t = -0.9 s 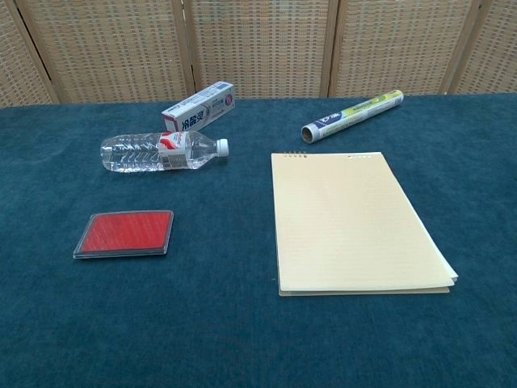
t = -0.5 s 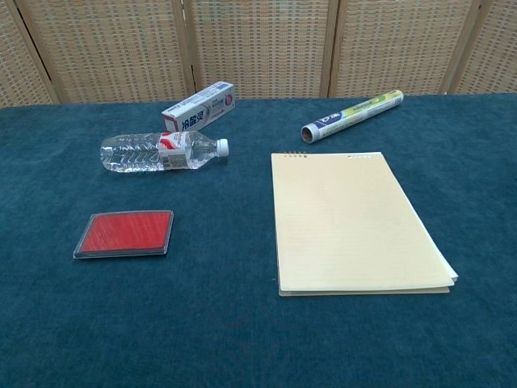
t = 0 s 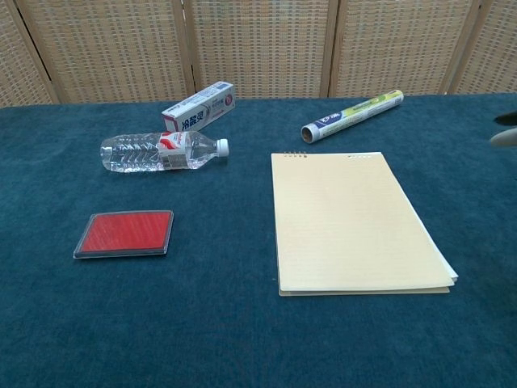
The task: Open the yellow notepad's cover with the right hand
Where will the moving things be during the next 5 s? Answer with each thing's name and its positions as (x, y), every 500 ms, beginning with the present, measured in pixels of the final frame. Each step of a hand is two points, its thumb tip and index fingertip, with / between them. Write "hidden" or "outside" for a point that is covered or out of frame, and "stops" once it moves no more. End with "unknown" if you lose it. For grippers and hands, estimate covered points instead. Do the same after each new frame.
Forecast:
yellow notepad: (347, 221) (347, 221) (347, 221) (347, 221) (337, 212) (338, 209) (341, 220) (380, 254) (408, 248) (403, 215) (390, 206)
right robot hand: (515, 209)/(491, 141) (492, 267)/(423, 196) (467, 282)/(404, 215) (448, 289)/(389, 226) (425, 264)/(373, 207) (400, 234)/(351, 187) (396, 228)/(374, 208) (454, 231)/(438, 215) (475, 171)/(484, 144) (469, 97)/(502, 67) (485, 93)/(508, 60)

